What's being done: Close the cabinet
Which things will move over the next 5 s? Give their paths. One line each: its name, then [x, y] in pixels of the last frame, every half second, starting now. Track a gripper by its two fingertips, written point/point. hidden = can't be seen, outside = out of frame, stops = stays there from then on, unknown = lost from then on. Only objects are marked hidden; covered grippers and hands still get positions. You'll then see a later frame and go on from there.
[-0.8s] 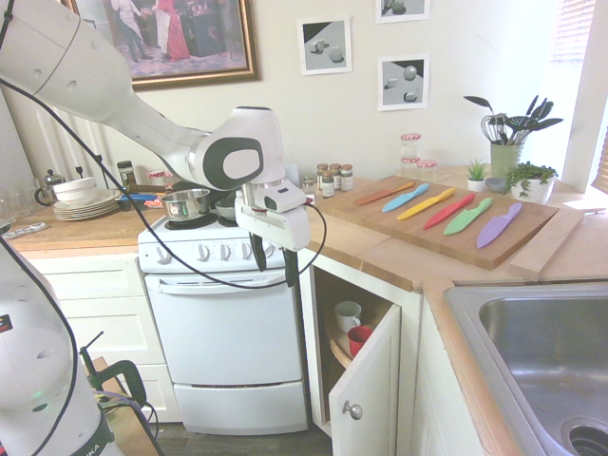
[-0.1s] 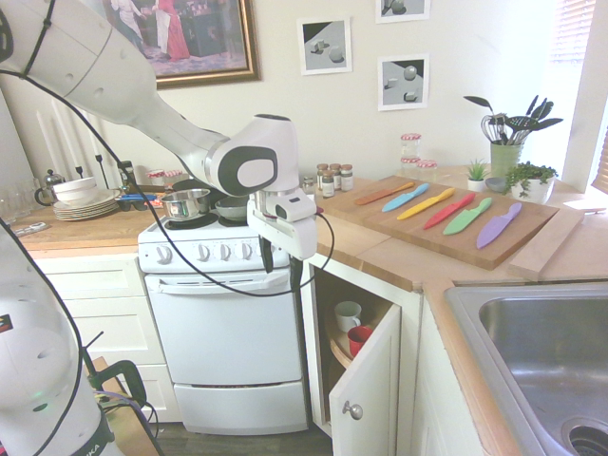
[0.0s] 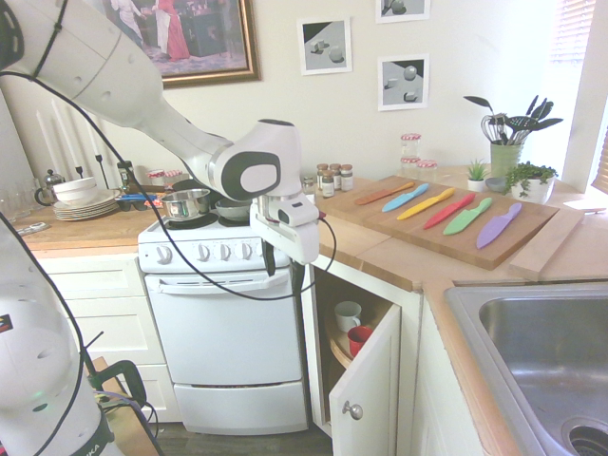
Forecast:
robot gripper: [272, 276]/[296, 295] [295, 311]/[322, 333] [317, 340]/[345, 368] [337, 357]/[365, 389] [360, 355]/[390, 389] [370, 357]/[400, 393] [369, 366]/[395, 399] [369, 375]/[390, 401] [369, 384]/[384, 404] [373, 394]/[379, 402] [367, 400]/[371, 406]

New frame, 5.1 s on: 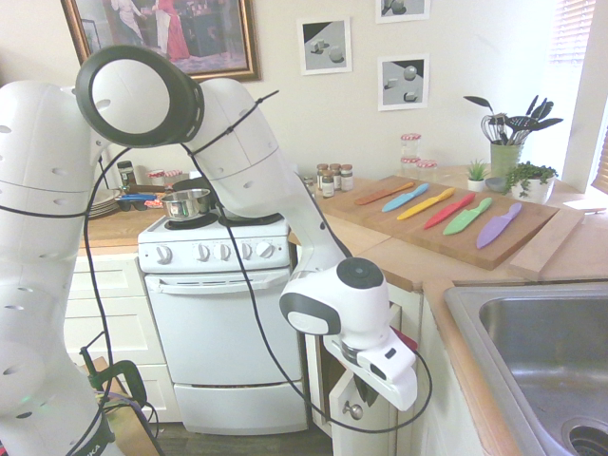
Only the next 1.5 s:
white cabinet door with silver knob: [367, 401] [348, 398] [342, 390] [336, 383]
robot gripper: [365, 401]/[370, 407] [336, 375]/[341, 379] [328, 351]/[333, 354] [320, 327]/[325, 330]

